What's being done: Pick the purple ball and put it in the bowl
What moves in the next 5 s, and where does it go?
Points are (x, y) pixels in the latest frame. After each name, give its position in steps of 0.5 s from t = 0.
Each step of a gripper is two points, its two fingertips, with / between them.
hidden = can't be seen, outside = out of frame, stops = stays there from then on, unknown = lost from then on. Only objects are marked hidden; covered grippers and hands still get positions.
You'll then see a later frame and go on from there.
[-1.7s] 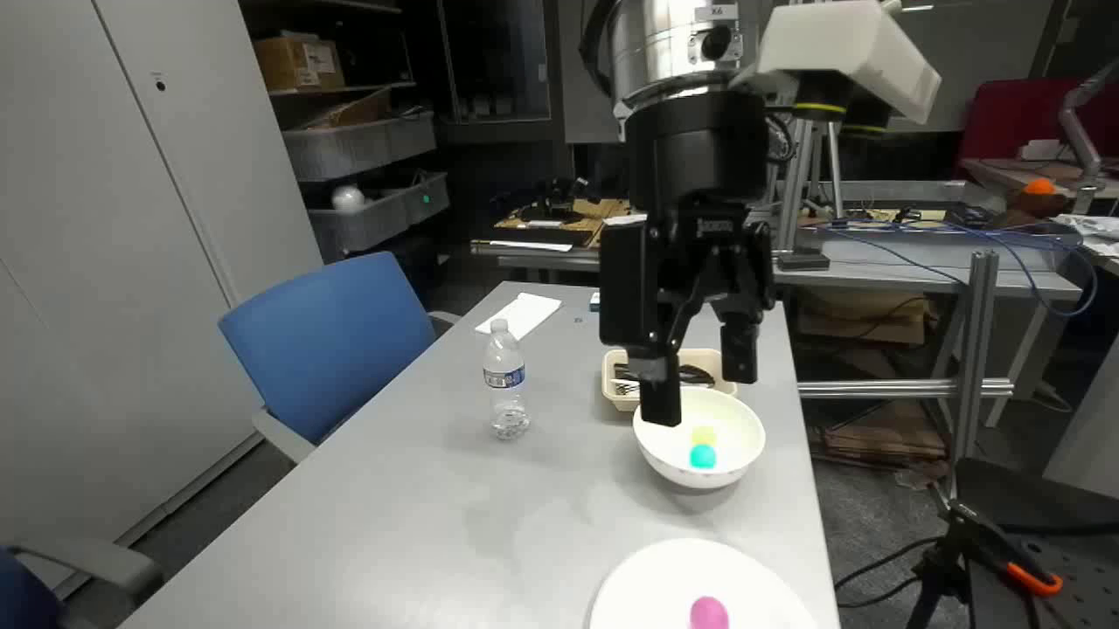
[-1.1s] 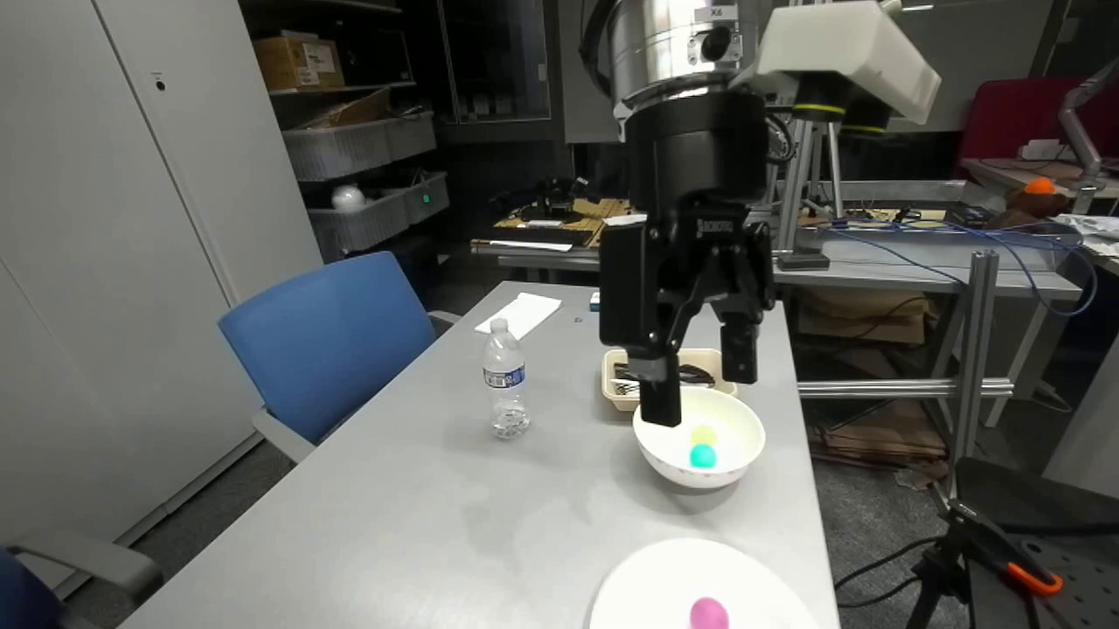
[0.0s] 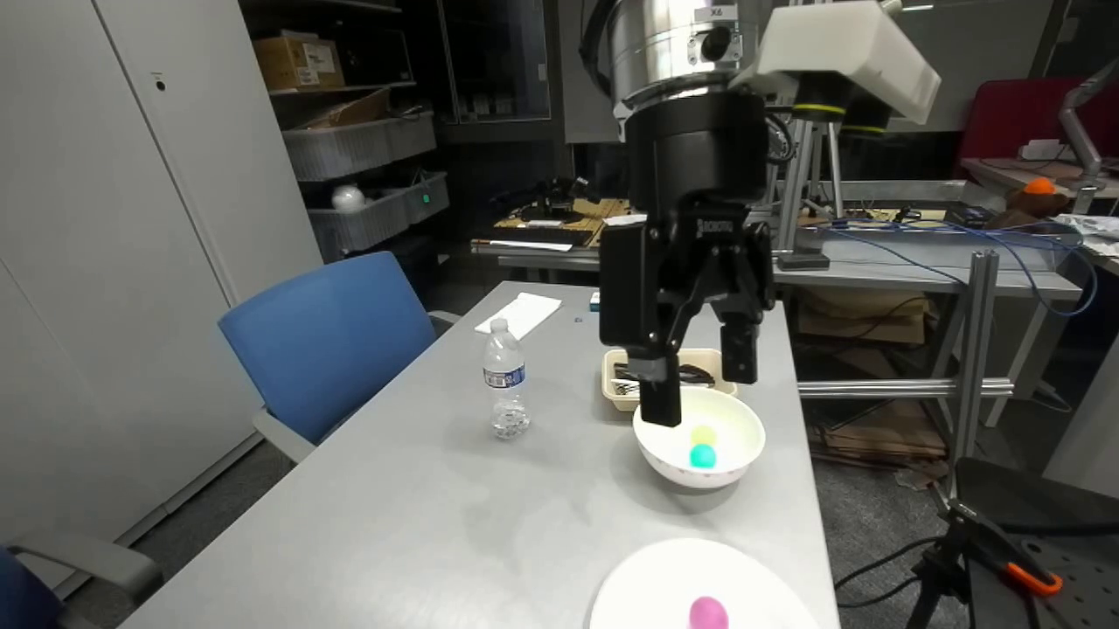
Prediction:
gripper: (739, 378)/(667, 417) (738, 378)/(667, 417) (706, 363)/(644, 403) (675, 385)/(623, 424) (676, 399)/(625, 438) (686, 428)/(637, 471) (697, 474)/(655, 522) (698, 513)/(658, 564) (696, 544)/(658, 599) (706, 567)/(668, 626) (711, 578)/outside

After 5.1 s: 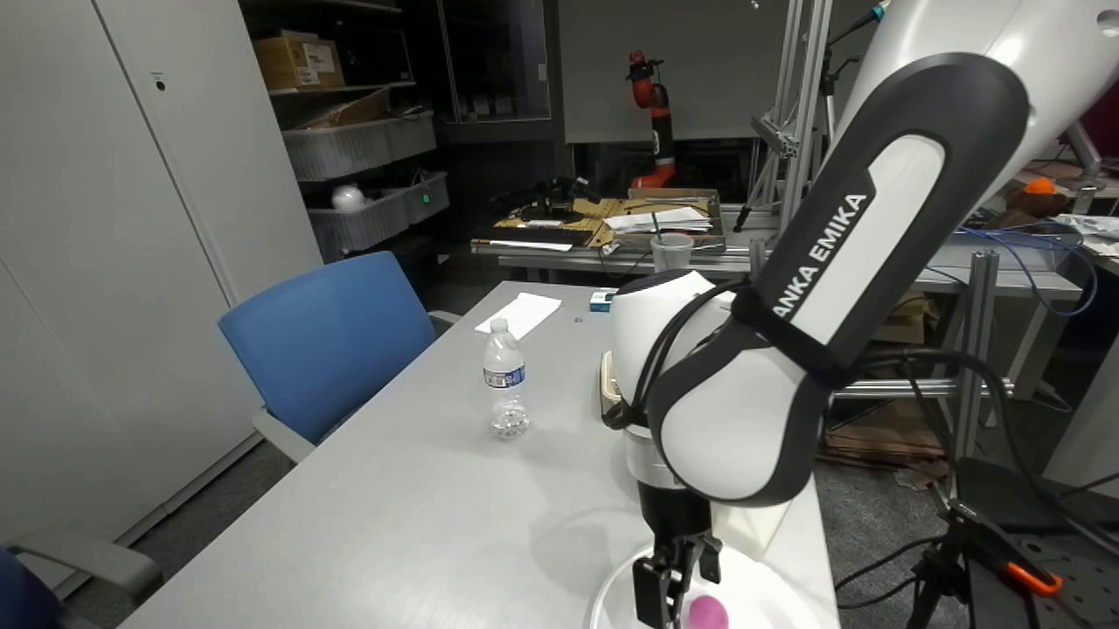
purple ball: (708, 615) (709, 615) (710, 615) (713, 614) (729, 566) (729, 461) (726, 409) (723, 396) (715, 356) (695, 381) (687, 406)
gripper: (711, 580)/outside (721, 586)/outside (721, 611)/outside (721, 614)/outside (740, 563)/(726, 593) (736, 455)/(721, 480) (731, 406)/(715, 427) (731, 400)/(713, 420) (722, 358)/(704, 372) (704, 382)/(685, 394) (698, 405)/(679, 415)

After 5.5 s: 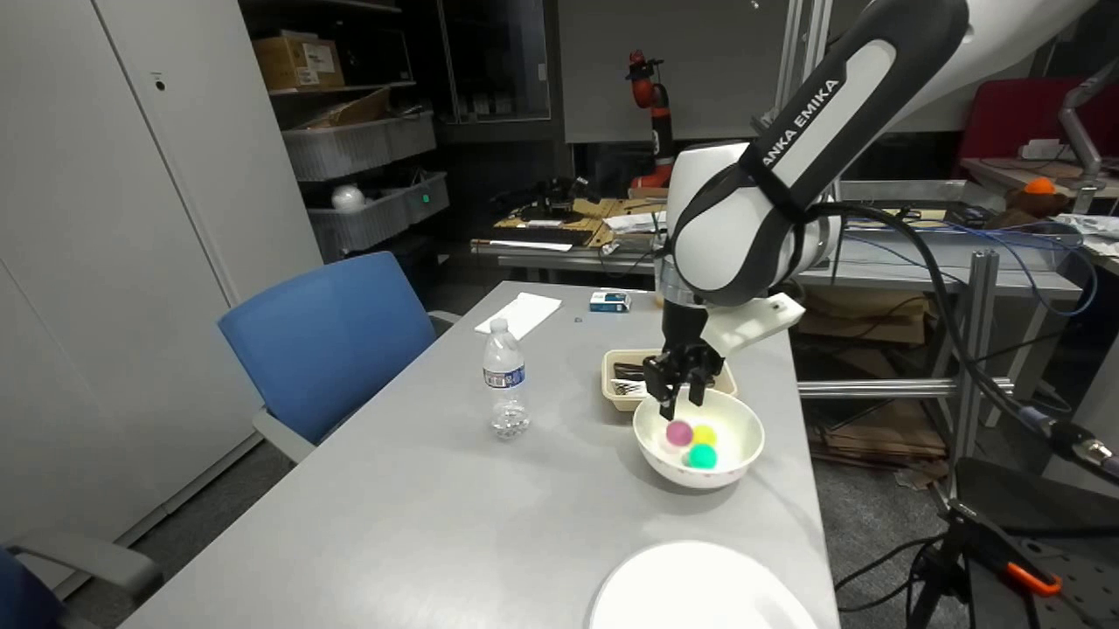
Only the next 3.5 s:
gripper: (696, 403)/(671, 416) (702, 392)/(659, 414) (697, 387)/(655, 409) (714, 384)/(671, 413) (737, 374)/(696, 410) (743, 361)/(703, 400) stops

